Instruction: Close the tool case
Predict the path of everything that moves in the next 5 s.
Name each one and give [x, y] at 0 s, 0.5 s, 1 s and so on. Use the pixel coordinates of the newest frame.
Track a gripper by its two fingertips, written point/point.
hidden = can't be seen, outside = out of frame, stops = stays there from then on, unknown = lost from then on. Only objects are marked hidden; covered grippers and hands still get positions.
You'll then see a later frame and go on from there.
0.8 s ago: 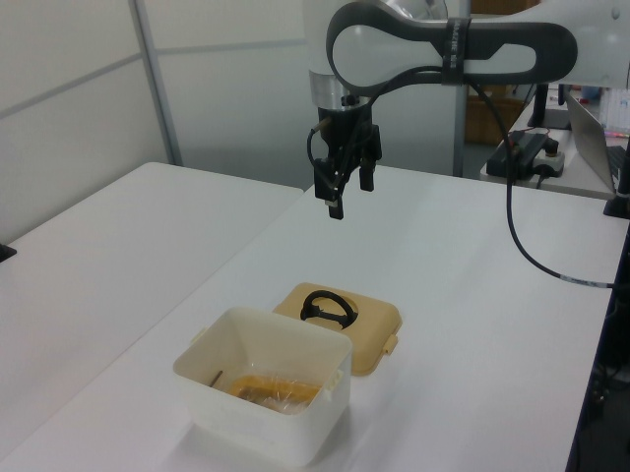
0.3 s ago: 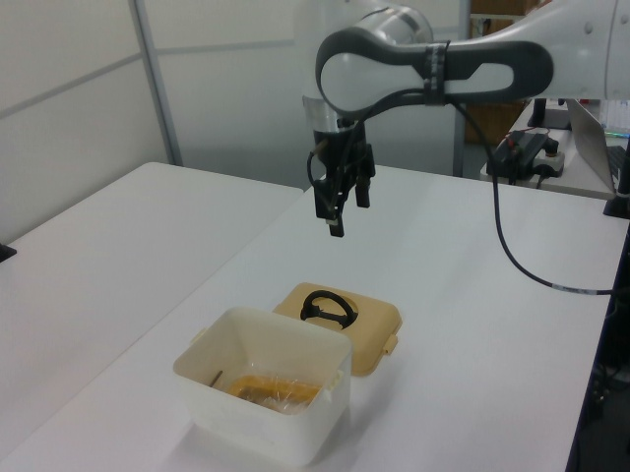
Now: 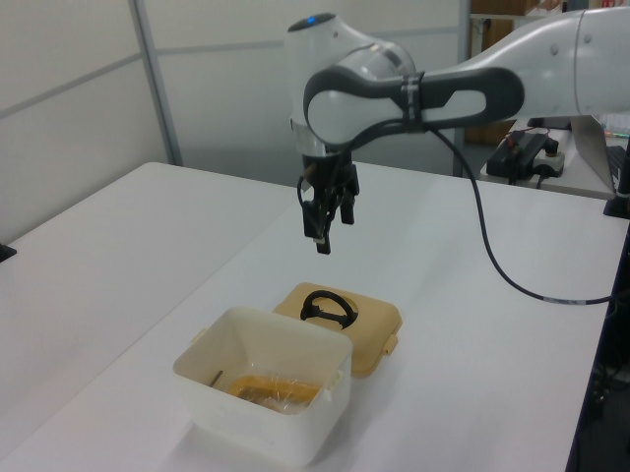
tan case lid with black handle: [331, 327] [331, 327] [331, 327] [333, 322] [334, 307] [345, 269] [354, 248] [307, 305] [271, 346] [267, 352] [266, 352]
gripper: [347, 225]/[325, 253] [349, 267]/[328, 295] [349, 280]/[332, 305] [342, 294]/[336, 303] [338, 291]/[336, 294] [356, 231]/[354, 234] [364, 217]/[361, 220] [311, 271]/[307, 275] [273, 313]/[268, 317] [272, 315]/[268, 318] [270, 319]/[266, 323]

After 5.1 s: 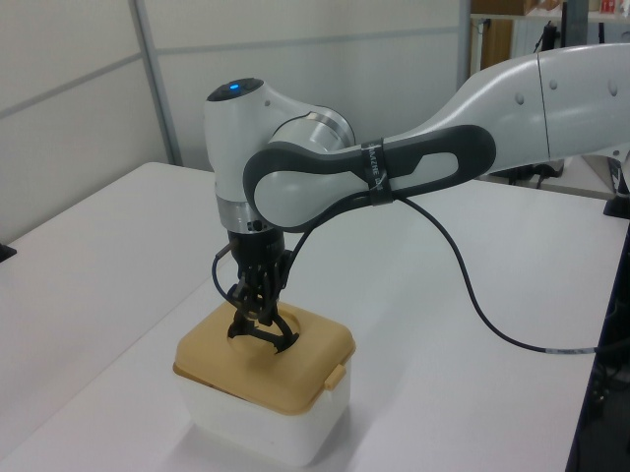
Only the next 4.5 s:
gripper: [270, 319]/[266, 323] [275, 307]/[255, 327] [309, 243]/[274, 270] [378, 169]/[343, 191] [387, 163]/[353, 185] [391, 164]/[357, 186] [389, 166]/[356, 188] [392, 171]/[360, 194] stops

